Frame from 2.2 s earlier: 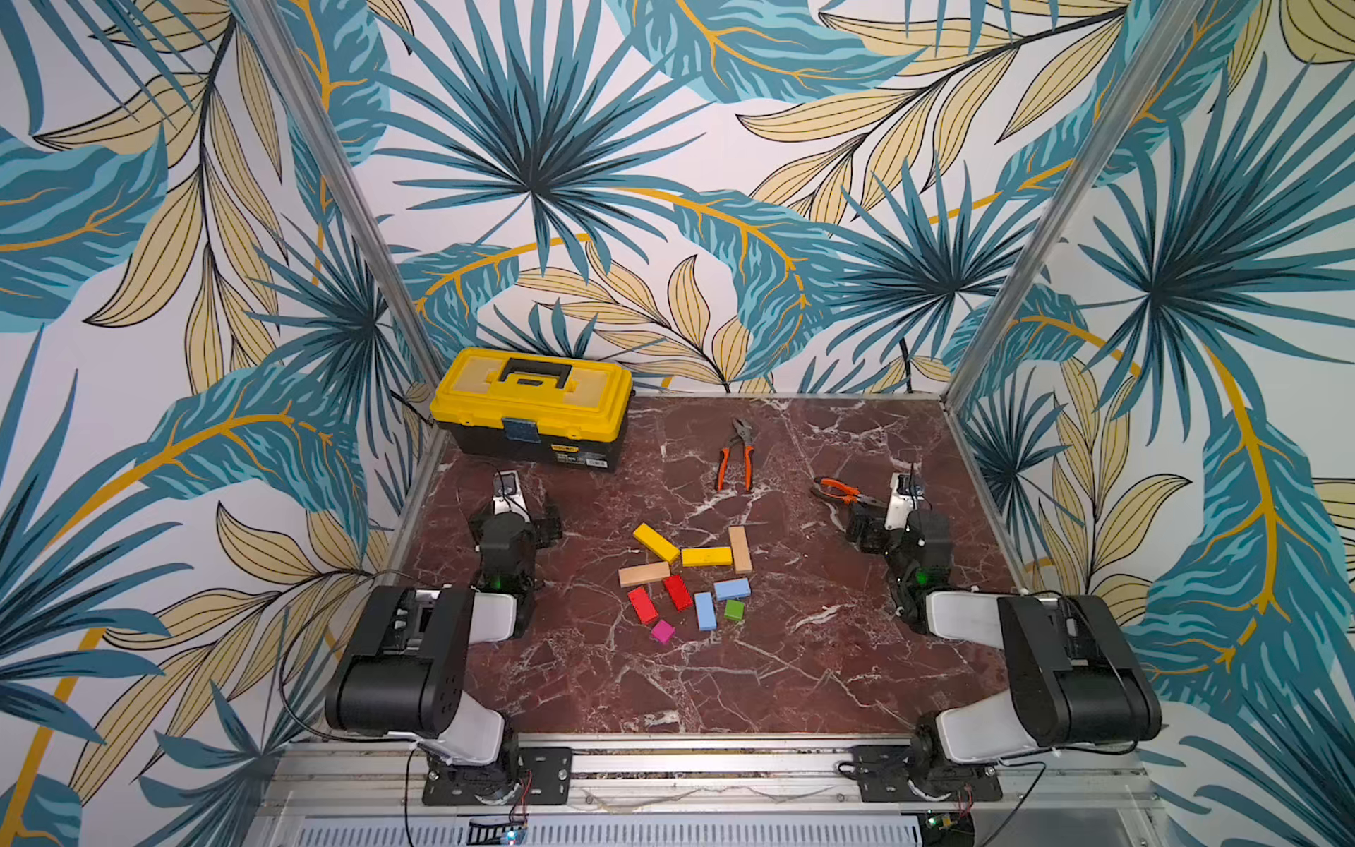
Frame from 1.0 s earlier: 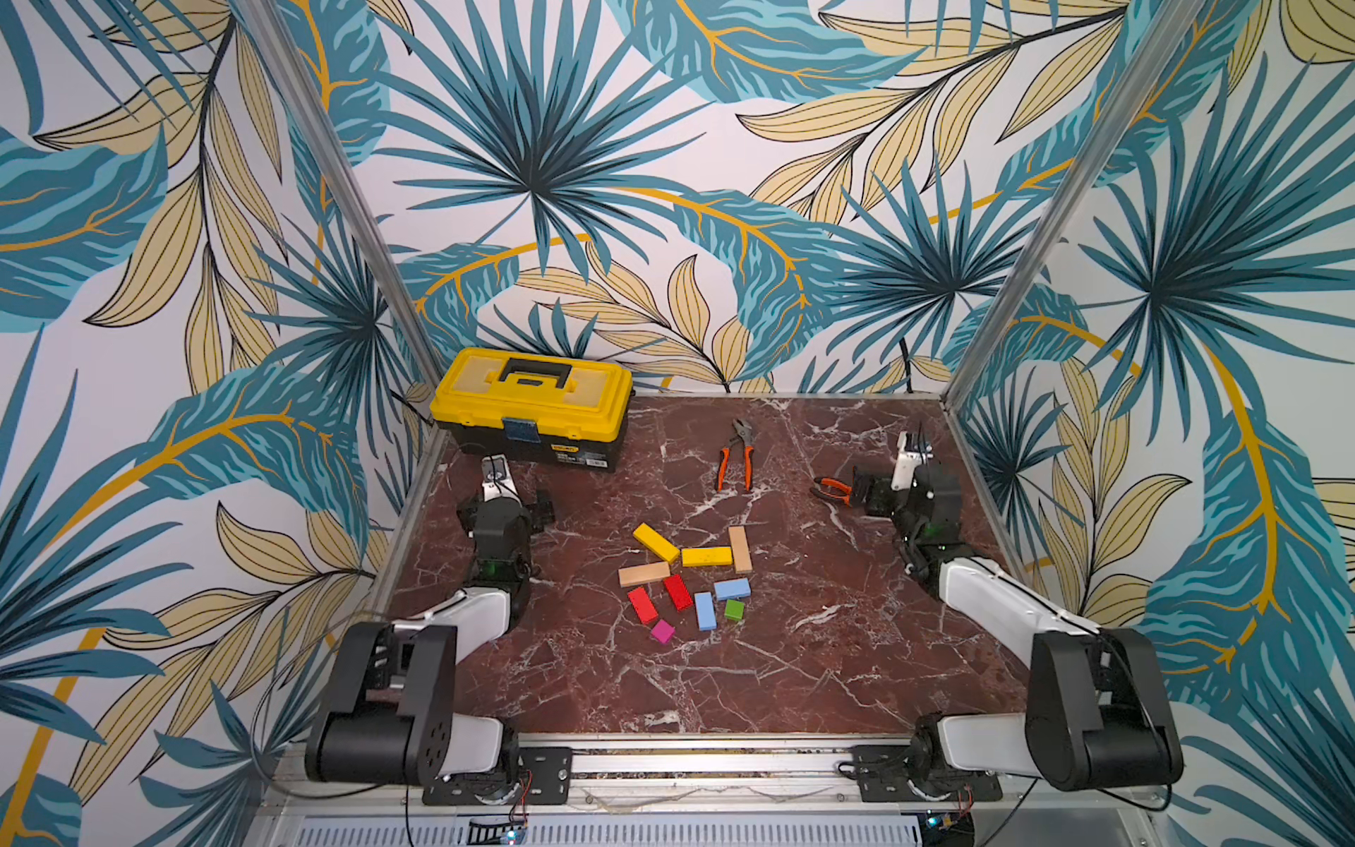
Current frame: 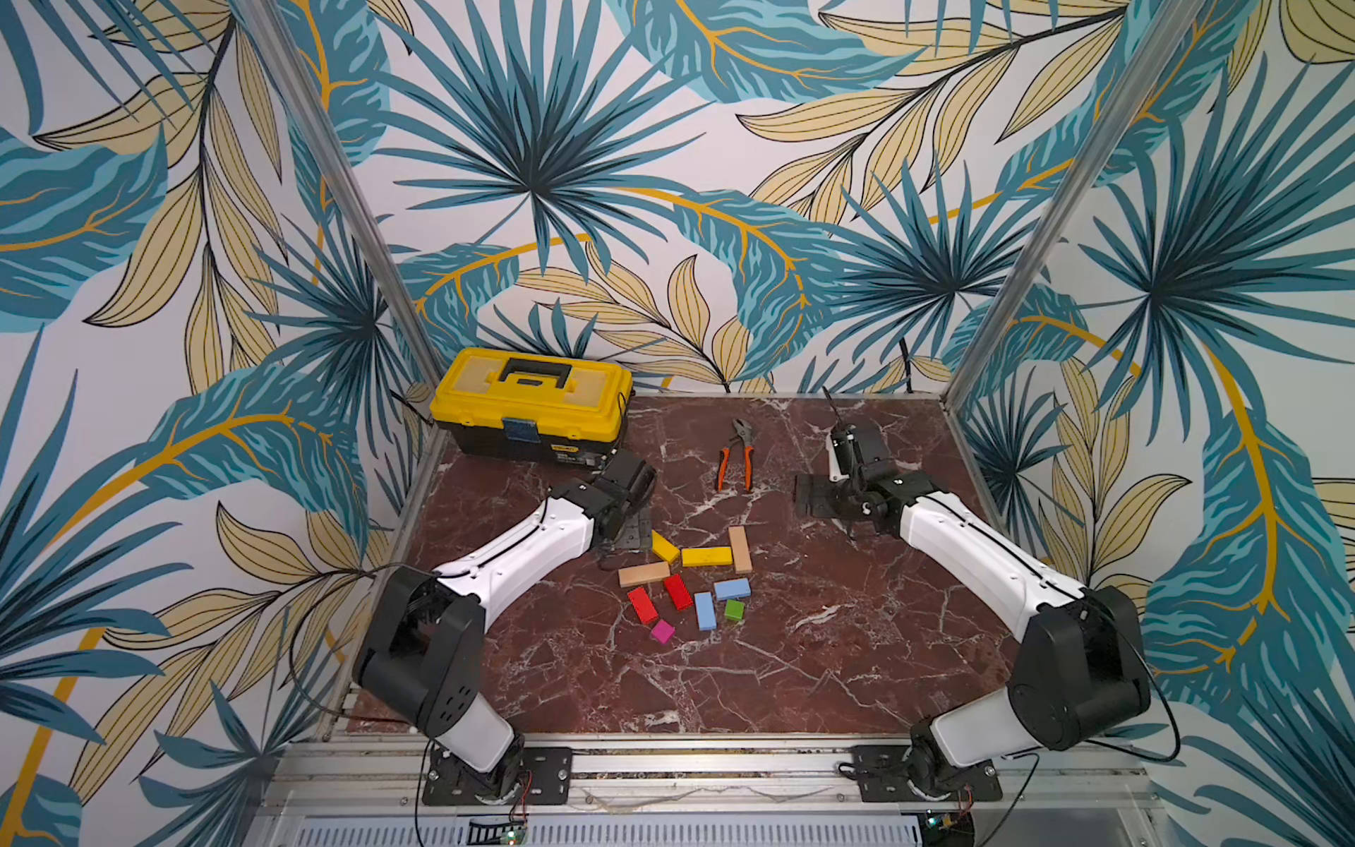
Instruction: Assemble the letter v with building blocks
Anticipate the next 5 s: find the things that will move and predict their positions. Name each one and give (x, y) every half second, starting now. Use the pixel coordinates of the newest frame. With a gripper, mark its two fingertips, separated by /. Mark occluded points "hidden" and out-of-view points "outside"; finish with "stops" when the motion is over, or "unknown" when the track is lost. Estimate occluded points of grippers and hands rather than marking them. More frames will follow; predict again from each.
long yellow block 1: (656, 542) (656, 542) (656, 542) (656, 542) (654, 542) (639, 550) (624, 559) (620, 557) (618, 548) stops
left gripper: (599, 544)/(641, 548) (627, 544)/(666, 540) (638, 550)/(675, 541) (642, 555)/(677, 544) (644, 555)/(670, 544) (631, 562)/(653, 552) (615, 572)/(636, 561) (611, 569)/(632, 559) (608, 559)/(631, 551) stops
right gripper: (796, 510)/(800, 476) (803, 524)/(806, 489) (807, 527)/(809, 490) (808, 527)/(811, 490) (804, 529)/(808, 493) (795, 533)/(798, 498) (785, 537)/(788, 503) (777, 542)/(778, 507) (769, 551)/(766, 515) stops

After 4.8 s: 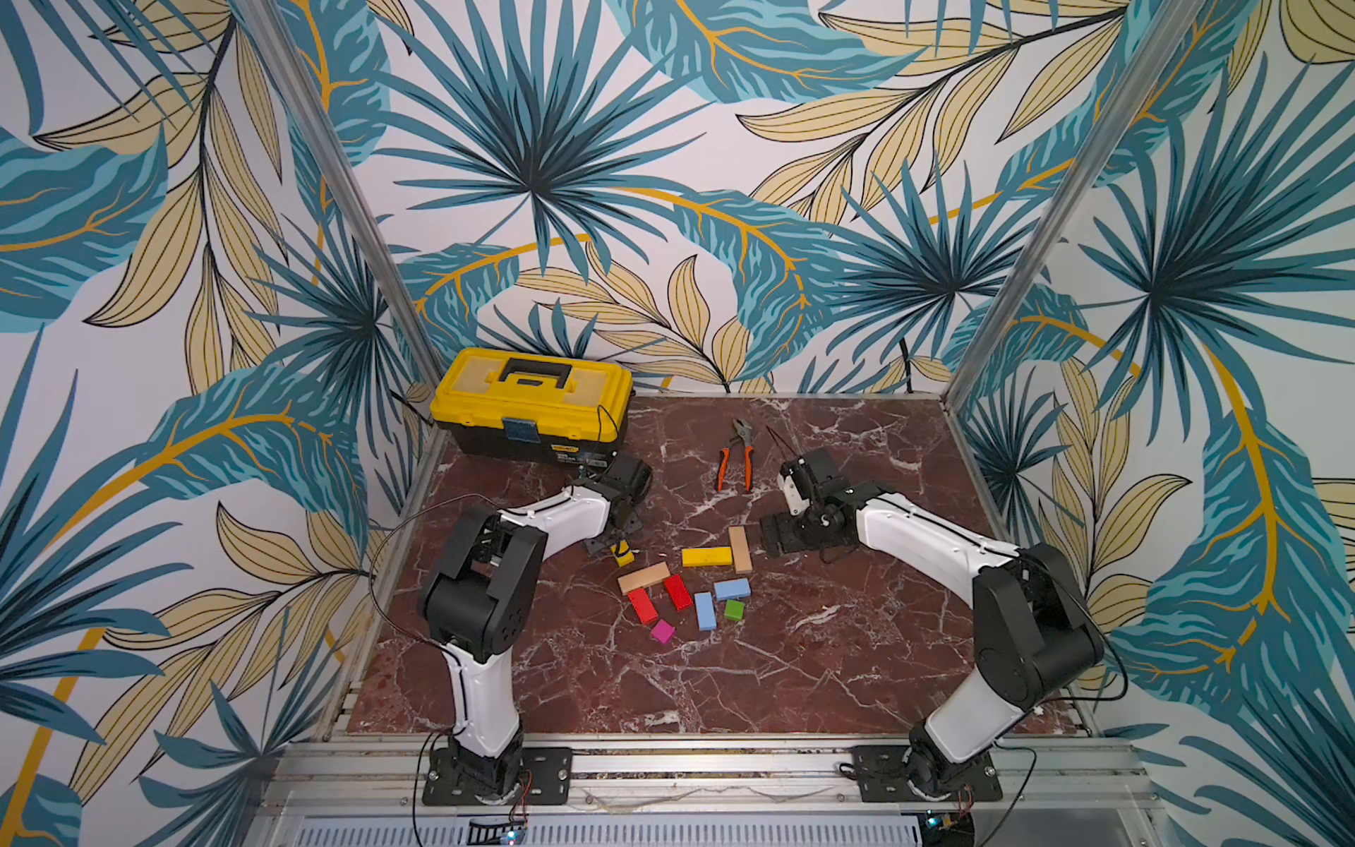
right gripper: (764, 555)/(760, 519) (762, 555)/(760, 519) (760, 560)/(756, 524) (756, 561)/(750, 527) (751, 564)/(744, 528) (735, 574)/(726, 542) (673, 574)/(660, 540) (656, 570)/(643, 537) (646, 565)/(635, 533) stops

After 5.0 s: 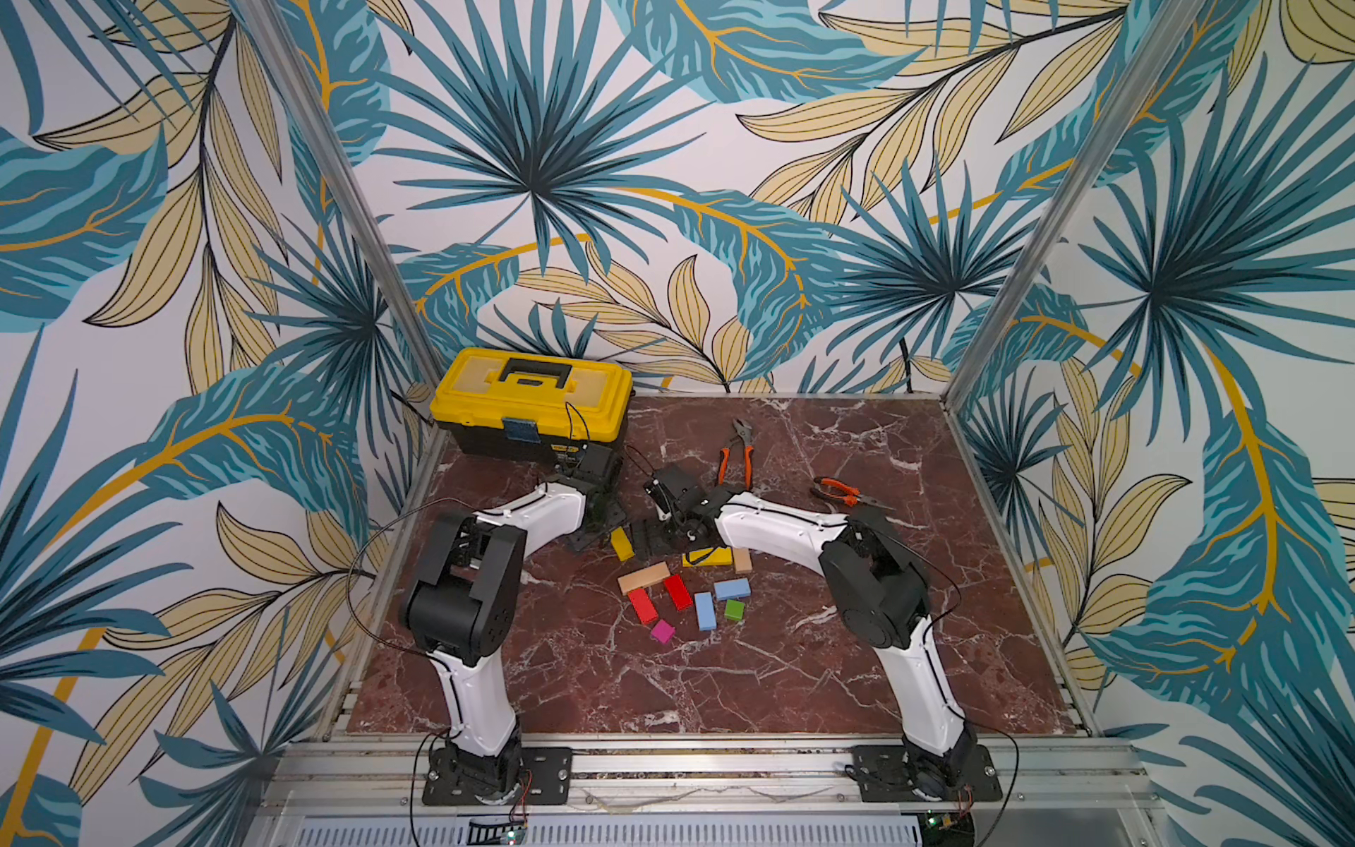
long yellow block 2: (707, 557) (707, 557) (707, 557) hidden hidden hidden hidden (728, 553) hidden (741, 548) (741, 548)
natural wood block 2: (739, 551) (739, 551) (739, 551) hidden hidden hidden hidden hidden (773, 544) stops
left gripper: (580, 548)/(627, 519) (575, 542)/(625, 515) (571, 527)/(622, 500) (563, 516)/(613, 487) (546, 529)/(595, 491) (533, 538)/(582, 498) (531, 538)/(580, 498) (531, 538)/(580, 498) (529, 538)/(580, 498) (520, 533)/(573, 495) (516, 531)/(571, 495)
right gripper: (639, 557)/(631, 525) (647, 573)/(634, 539) (655, 600)/(636, 567) (649, 617)/(625, 586) (631, 620)/(606, 591) (618, 614)/(597, 587) (633, 597)/(616, 572) (658, 582)/(646, 559) (646, 593)/(629, 563) (635, 625)/(617, 596) (634, 640)/(614, 617)

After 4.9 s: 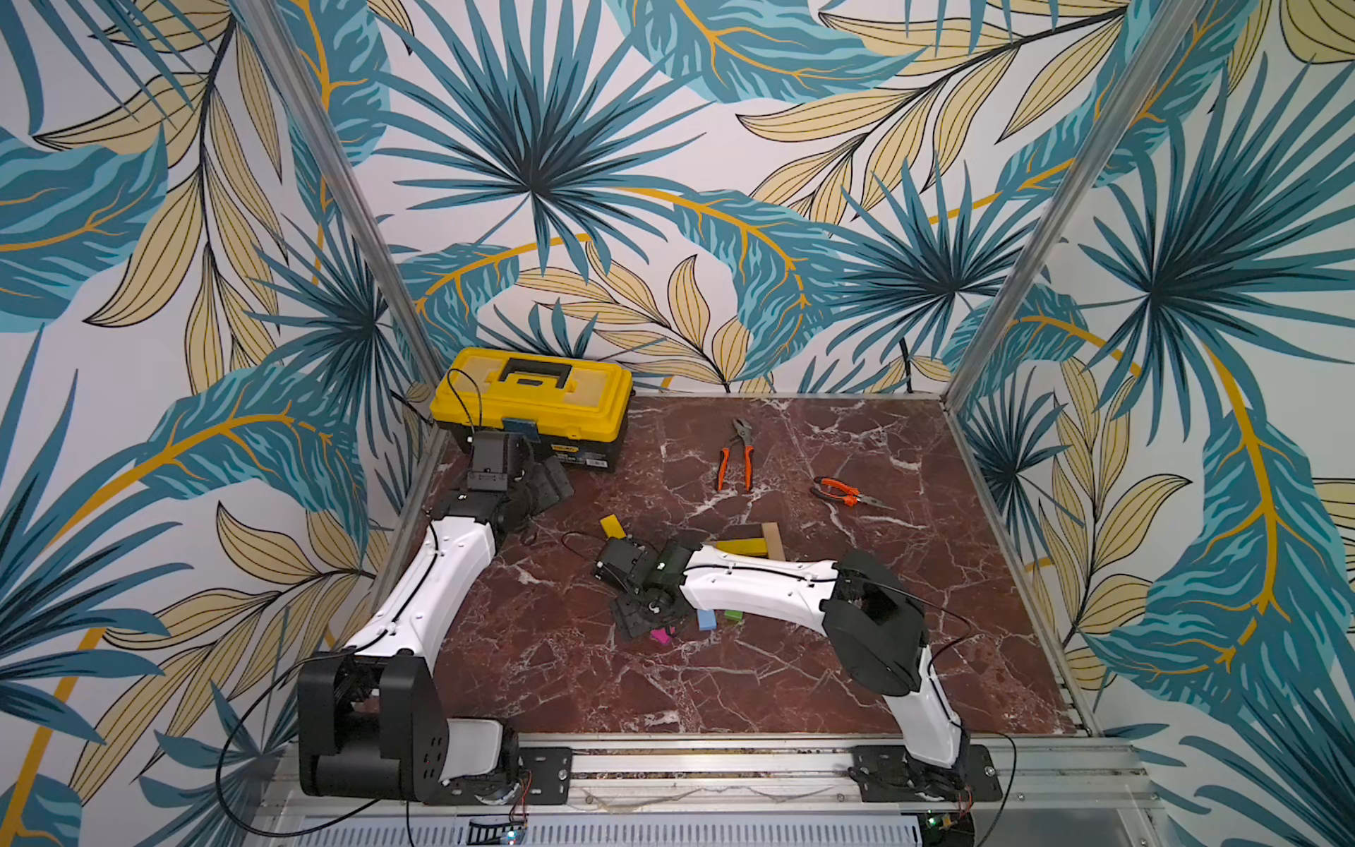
red block 1: hidden hidden (652, 606) (652, 598) (650, 588) (648, 577) (640, 572) stops
right gripper: (633, 642)/(614, 618) (638, 632)/(616, 613) (650, 616)/(627, 614) (660, 598)/(636, 605) (661, 586)/(634, 595) (659, 575)/(634, 585) (653, 570)/(626, 580) (650, 567)/(622, 578) (650, 567)/(622, 578) (652, 568)/(624, 579) (662, 571)/(630, 585)

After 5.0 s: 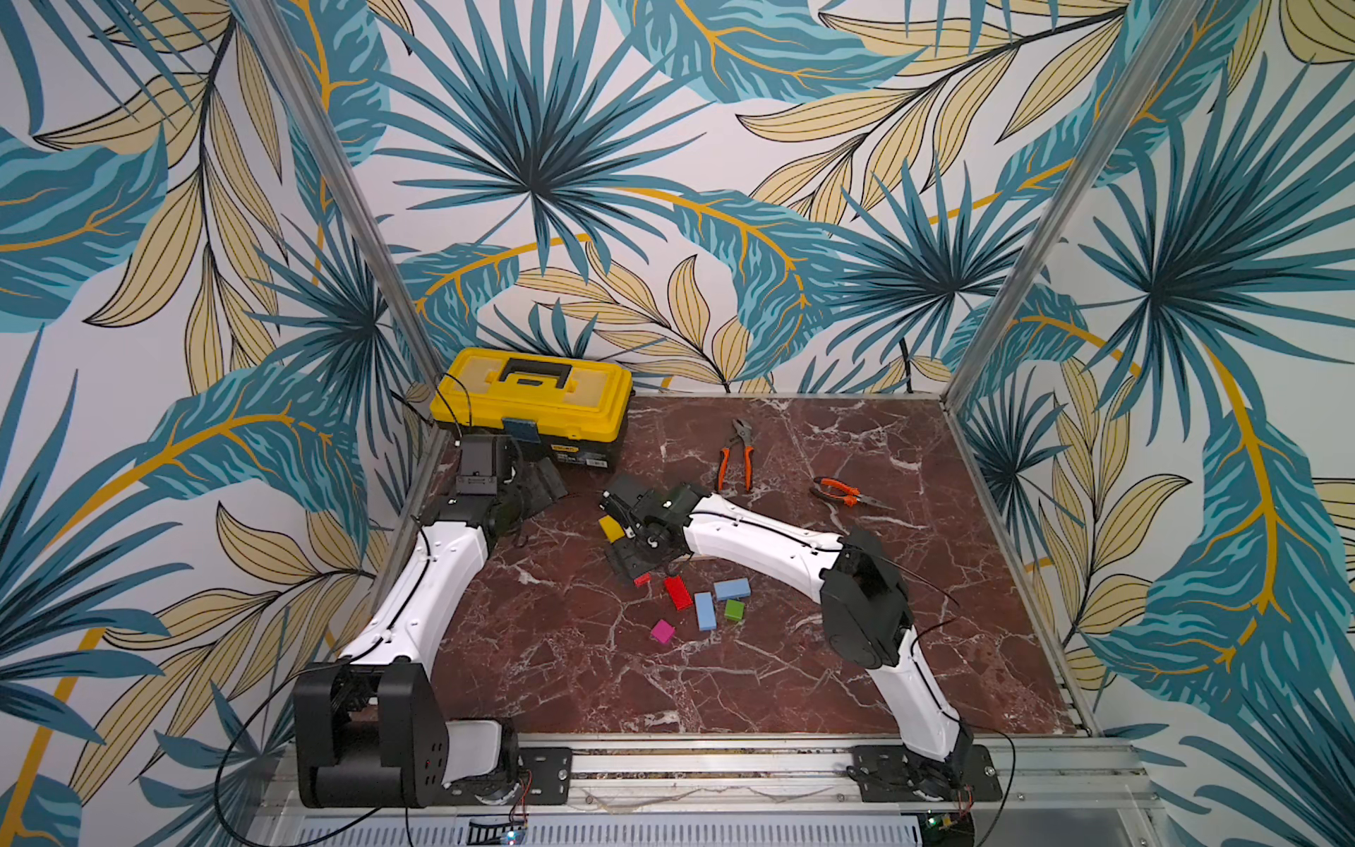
red block 2: (677, 593) (677, 593) (677, 593) (677, 593) hidden hidden (703, 589) (720, 584) hidden hidden hidden
right gripper: (661, 570)/(629, 584) (675, 591)/(648, 595) (681, 594)/(655, 604) (685, 595)/(658, 609) (687, 598)/(661, 612) (696, 597)/(671, 610) (712, 589)/(686, 601) (731, 580)/(706, 591) (709, 612)/(683, 621) (687, 641)/(658, 641) (675, 660)/(646, 641)

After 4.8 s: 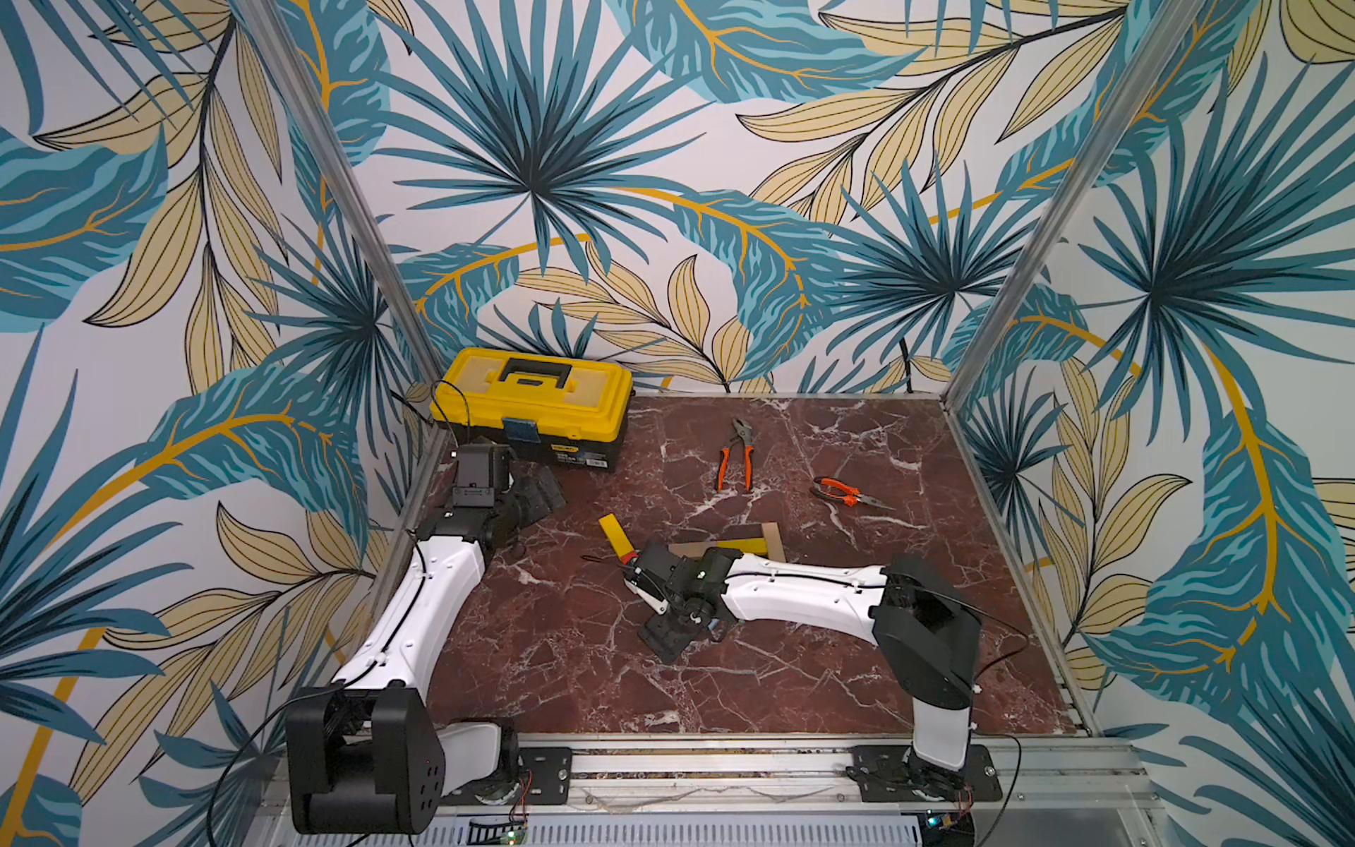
right gripper: (675, 661)/(646, 642) (675, 658)/(648, 640) (675, 655)/(649, 638) (675, 653)/(650, 637) (675, 644)/(651, 630) (674, 630)/(652, 619) (668, 620)/(647, 609) (664, 615)/(642, 604) (660, 612)/(639, 601) stops

